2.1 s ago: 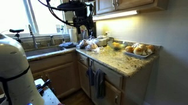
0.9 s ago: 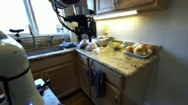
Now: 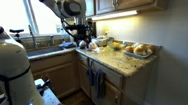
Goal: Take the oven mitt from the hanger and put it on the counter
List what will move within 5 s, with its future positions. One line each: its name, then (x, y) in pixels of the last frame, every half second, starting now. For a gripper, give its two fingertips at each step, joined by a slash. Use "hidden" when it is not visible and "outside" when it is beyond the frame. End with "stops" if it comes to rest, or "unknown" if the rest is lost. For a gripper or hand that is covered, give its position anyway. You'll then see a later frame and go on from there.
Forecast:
gripper: (88, 48)/(79, 47) (86, 53)/(78, 51) (85, 58)/(78, 57) (83, 62)/(77, 60) (84, 62)/(77, 60) (84, 68)/(78, 65) (84, 71)/(79, 68) (84, 72)/(79, 69) (84, 73)/(79, 70) (85, 75)/(80, 72) (87, 75)/(82, 73)

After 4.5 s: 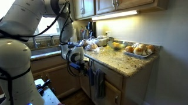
gripper: (85, 75)/(80, 72) (87, 75)/(82, 73) (87, 74)/(82, 72) (89, 75)/(84, 73) (92, 72)/(87, 70) (93, 74)/(88, 72) (93, 74)/(90, 73) (92, 76)/(91, 75) (91, 75)/(90, 75) (87, 75)/(86, 74) (87, 73)/(86, 73)

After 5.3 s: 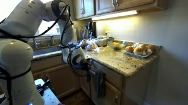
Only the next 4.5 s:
dark blue oven mitt: (89, 73) (88, 70) (87, 68) (88, 65) (91, 62) (94, 58) (98, 56) (102, 56) (104, 56) (105, 56)
gripper: (88, 72)/(88, 71) (89, 68)/(88, 68) (87, 66)/(87, 66) (88, 63)/(87, 63) (93, 60)/(92, 59) (96, 56)/(96, 55) (103, 51)/(103, 51) (107, 53)/(106, 53) (109, 53)/(105, 53) (107, 50)/(100, 50)

